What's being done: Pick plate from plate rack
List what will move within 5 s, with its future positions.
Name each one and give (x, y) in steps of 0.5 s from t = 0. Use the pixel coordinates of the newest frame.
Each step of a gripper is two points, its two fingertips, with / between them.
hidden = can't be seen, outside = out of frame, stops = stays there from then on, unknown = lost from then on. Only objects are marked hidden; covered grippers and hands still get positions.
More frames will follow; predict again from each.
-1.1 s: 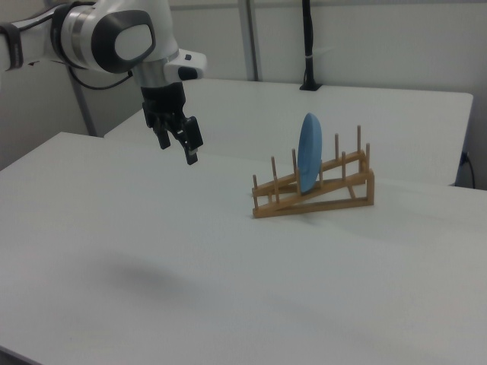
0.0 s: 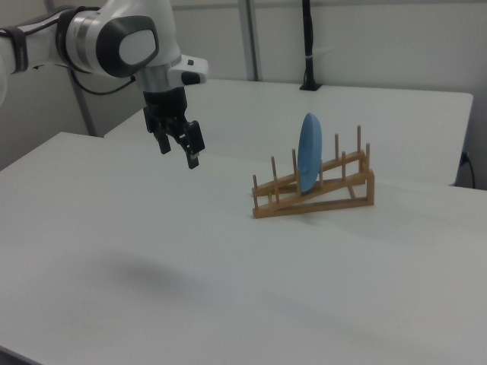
blue plate: (310, 153) (310, 153) (310, 153) (310, 153) (310, 153) (310, 153) (310, 151) (312, 132) (313, 114) (312, 98) (263, 120)
gripper: (194, 166)/(168, 153) (199, 163)/(172, 150) (242, 137)/(213, 128) (297, 127)/(271, 130) (314, 124)/(291, 129) (319, 125)/(298, 129) (322, 129)/(308, 133) (318, 128)/(316, 129) (324, 118)/(322, 118) (324, 87)/(322, 88) (287, 116)/(284, 115)

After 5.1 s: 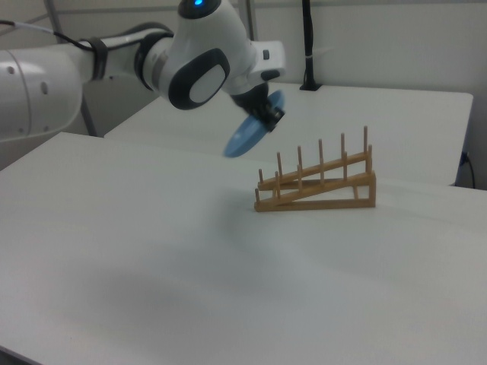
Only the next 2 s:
blue plate: (254, 124) (251, 186) (247, 248) (246, 268) (246, 268)
gripper: (271, 130)/(269, 128) (249, 211)/(246, 210) (284, 267)/(279, 264) (319, 278)/(287, 268) (256, 194)/(221, 184)

